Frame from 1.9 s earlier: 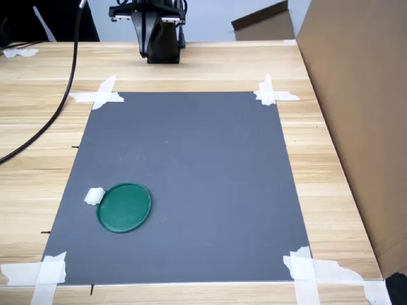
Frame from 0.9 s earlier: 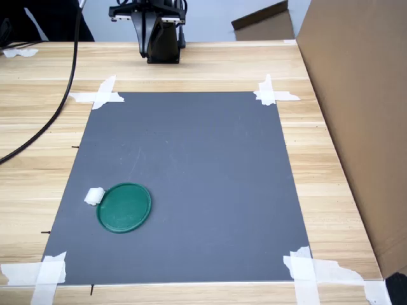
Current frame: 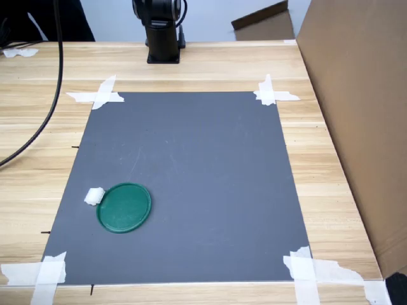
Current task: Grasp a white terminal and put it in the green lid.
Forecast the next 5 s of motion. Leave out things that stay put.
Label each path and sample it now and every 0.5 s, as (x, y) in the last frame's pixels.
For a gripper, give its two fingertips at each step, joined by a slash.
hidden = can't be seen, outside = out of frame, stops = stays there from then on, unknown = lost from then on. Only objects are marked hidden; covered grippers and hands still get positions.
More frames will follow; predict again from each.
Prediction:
gripper: (146, 27)/(146, 27) outside (120, 18)/(120, 18) (101, 33)/(100, 33) (49, 75)/(49, 75) (72, 92)/(45, 101) (86, 120)/(39, 137) (89, 133)/(43, 149) (104, 159)/(62, 179) (103, 173)/(64, 191) (111, 183)/(75, 200)

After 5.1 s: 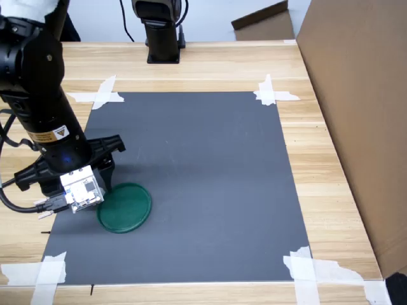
white terminal block: (95, 196) (95, 196) hidden (94, 195) (91, 188) hidden hidden hidden (123, 203) stops
gripper: (110, 185)/(73, 202) (112, 187)/(76, 204) (113, 187)/(82, 202) (110, 188)/(86, 198) (102, 176)/(75, 187) (124, 178)/(99, 190) (127, 192)/(103, 204) (133, 194)/(108, 207) (129, 179)/(92, 194) (101, 54)/(97, 54) outside

